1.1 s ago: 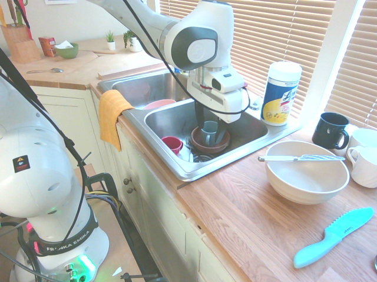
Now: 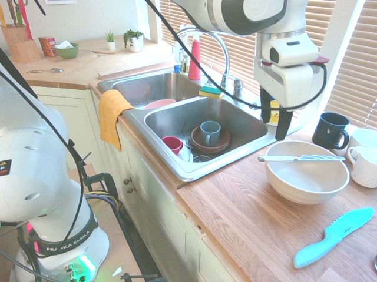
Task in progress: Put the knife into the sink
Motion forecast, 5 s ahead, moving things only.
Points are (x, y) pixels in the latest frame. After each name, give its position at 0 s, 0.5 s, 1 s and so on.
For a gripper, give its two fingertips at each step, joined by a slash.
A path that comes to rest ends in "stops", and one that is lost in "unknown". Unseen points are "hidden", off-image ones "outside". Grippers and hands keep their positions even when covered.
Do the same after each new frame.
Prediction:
table knife with white handle: (302, 158) (302, 158) (302, 158) (302, 158) (303, 160) (303, 144) (278, 122) (233, 105) (222, 121) (213, 140) (215, 147)
gripper: (280, 139)/(267, 122) (282, 166)/(271, 145) (286, 175)/(275, 154) (287, 176)/(278, 156) (284, 170)/(280, 161) (283, 165)/(281, 162) (257, 103)/(255, 102) (223, 109)/(221, 108) (207, 130)/(206, 129) (204, 145)/(202, 144) (206, 151)/(205, 150)

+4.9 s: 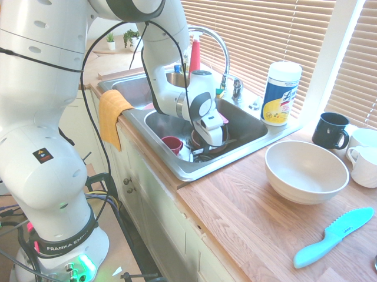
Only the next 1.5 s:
table knife with white handle: (214, 146) (216, 148) (217, 149) (215, 156)
gripper: (206, 151)/(205, 149) (208, 154)/(207, 153) (207, 156)/(206, 155) (210, 160)/(207, 154)

